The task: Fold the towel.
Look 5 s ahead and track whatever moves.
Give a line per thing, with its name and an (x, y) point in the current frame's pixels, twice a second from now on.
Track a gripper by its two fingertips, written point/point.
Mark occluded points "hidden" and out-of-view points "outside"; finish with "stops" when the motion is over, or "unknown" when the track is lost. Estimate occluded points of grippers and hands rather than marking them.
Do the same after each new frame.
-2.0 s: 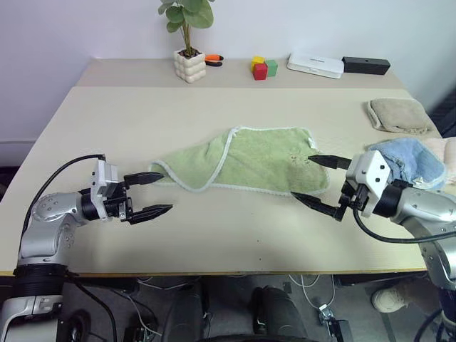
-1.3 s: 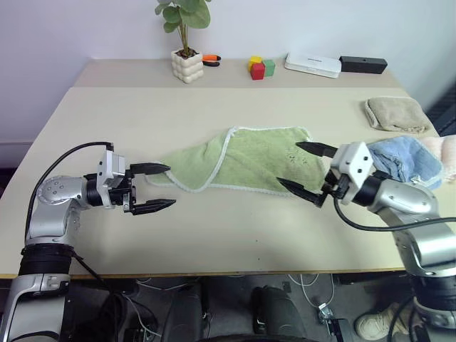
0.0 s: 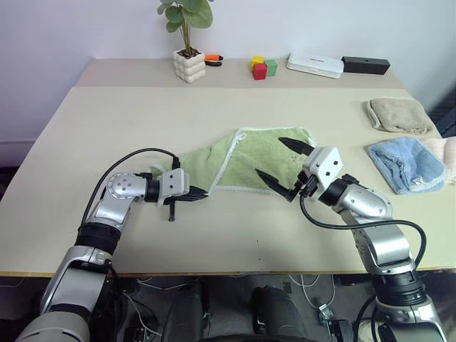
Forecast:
green towel: (248, 162) (245, 162) (242, 163) (241, 163) (241, 164) (240, 167) (240, 169) (241, 170) (241, 170) (223, 132) (206, 107)
left gripper: (207, 192)/(209, 196) (193, 180)/(194, 184) (183, 188)/(185, 193) (183, 195)/(184, 199) (180, 193)/(181, 197) (179, 189)/(181, 193) (183, 188)/(184, 192) (186, 188)/(187, 192) (186, 190)/(187, 193) (146, 99)/(148, 103) (114, 62)/(116, 66)
right gripper: (278, 138)/(255, 169) (288, 127)/(266, 150) (306, 116)/(286, 125) (308, 127)/(288, 129) (294, 141)/(290, 143) (289, 160)/(284, 163) (291, 160)/(280, 164) (311, 139)/(286, 141) (299, 140)/(292, 143) (298, 89)/(293, 92) (297, 76)/(294, 79)

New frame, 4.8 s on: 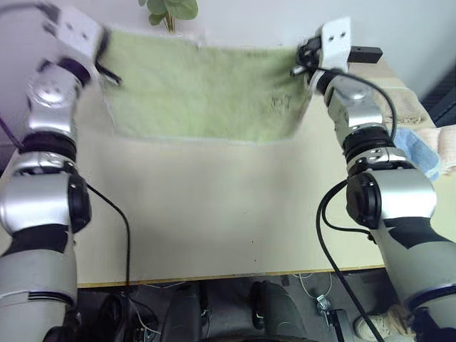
green towel: (204, 90) (208, 133) (214, 161) (217, 168) (219, 174) (223, 196) (224, 194) (222, 188) stops
left gripper: (107, 31)/(109, 33) (124, 110)/(126, 114) (133, 150)/(135, 154) (137, 156)/(138, 160) (134, 176)/(135, 180) (130, 219)/(132, 224) (127, 182)/(129, 187) (135, 167)/(138, 171) (140, 172)/(142, 175) (141, 155)/(143, 159) (142, 134)/(145, 137)
right gripper: (301, 47)/(299, 50) (291, 119)/(287, 123) (293, 162)/(287, 181) (294, 184)/(290, 201) (304, 201)/(302, 208) (323, 221)/(321, 228) (322, 192)/(319, 198) (309, 165)/(306, 171) (303, 162)/(300, 168) (297, 147)/(293, 152) (291, 128)/(285, 133)

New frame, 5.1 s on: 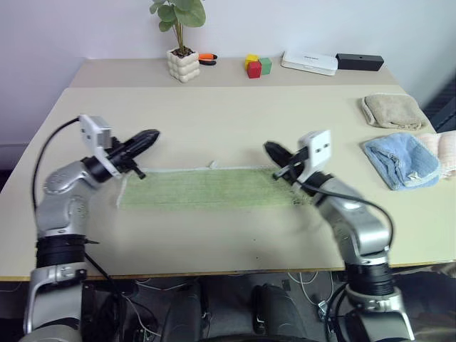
green towel: (224, 187) (225, 189) (226, 189) (226, 189) (226, 189) (226, 189) (228, 188) (235, 186) (219, 186) (213, 187) (212, 187)
left gripper: (157, 130)/(160, 133) (156, 163)/(158, 165) (144, 164)/(154, 169) (143, 152)/(156, 174) (154, 148)/(164, 174) (152, 162)/(157, 189) (151, 169)/(153, 195) (151, 167)/(154, 193) (152, 171)/(156, 198) (153, 173)/(158, 200) (156, 169)/(161, 197)
right gripper: (268, 142)/(264, 145) (296, 164)/(293, 167) (327, 163)/(307, 164) (332, 167)/(330, 173) (327, 189)/(336, 203) (315, 187)/(325, 207) (313, 185)/(317, 196) (314, 171)/(317, 177) (259, 187)/(261, 191) (235, 191)/(233, 200) (241, 157)/(230, 173)

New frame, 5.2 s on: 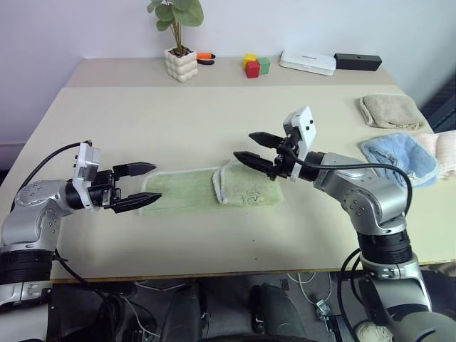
green towel: (212, 187) (211, 187) (209, 187) (209, 187) (211, 187) (215, 187) (223, 185) (247, 179) (258, 181) (256, 184) (256, 185)
left gripper: (157, 167)/(162, 194) (160, 178)/(166, 207) (158, 182)/(163, 204) (155, 207)/(147, 204) (159, 210)/(153, 214) (163, 198)/(160, 205) (183, 187)/(180, 192) (251, 176)/(247, 178) (281, 184)/(282, 191) (264, 174)/(276, 187) (242, 154)/(247, 156)
right gripper: (249, 135)/(233, 153) (242, 172)/(239, 175) (241, 167)/(232, 184) (259, 150)/(251, 187) (264, 154)/(256, 190) (266, 153)/(257, 187) (281, 154)/(271, 186) (315, 151)/(302, 182) (328, 149)/(310, 180) (312, 138)/(295, 161) (277, 141)/(268, 148)

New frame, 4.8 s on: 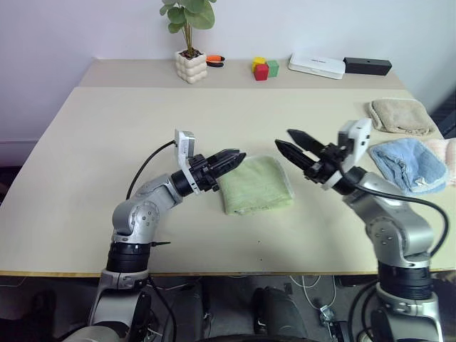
green towel: (256, 185) (256, 185) (256, 186) (252, 187) (251, 187) (252, 187) (249, 187) (256, 186) (262, 185) (268, 185) (195, 158)
left gripper: (239, 150)/(247, 153) (246, 159)/(249, 160) (244, 163)/(248, 165) (229, 158)/(228, 159) (212, 177)/(207, 178) (237, 192)/(231, 194) (232, 191)/(226, 193) (239, 189)/(233, 191) (246, 187)/(241, 189) (252, 185)/(247, 187) (181, 165)/(179, 168)
right gripper: (287, 130)/(275, 140) (261, 159)/(257, 161) (273, 165)/(269, 167) (295, 150)/(276, 157) (311, 135)/(282, 150) (294, 133)/(269, 155) (292, 135)/(269, 160) (298, 147)/(279, 175) (304, 159)/(289, 190) (311, 167)/(298, 202) (311, 160)/(298, 192)

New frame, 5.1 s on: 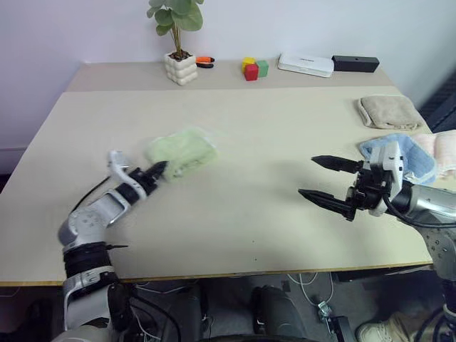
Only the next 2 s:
green towel: (181, 152) (132, 152) (104, 151) stops
left gripper: (167, 161)/(165, 165) (124, 162)/(123, 166) (107, 164)/(106, 168) (131, 170)/(128, 175) (155, 147)/(167, 157)
right gripper: (311, 158)/(298, 190) (294, 150)/(283, 183) (287, 148)/(278, 180) (293, 148)/(283, 180) (305, 151)/(292, 182)

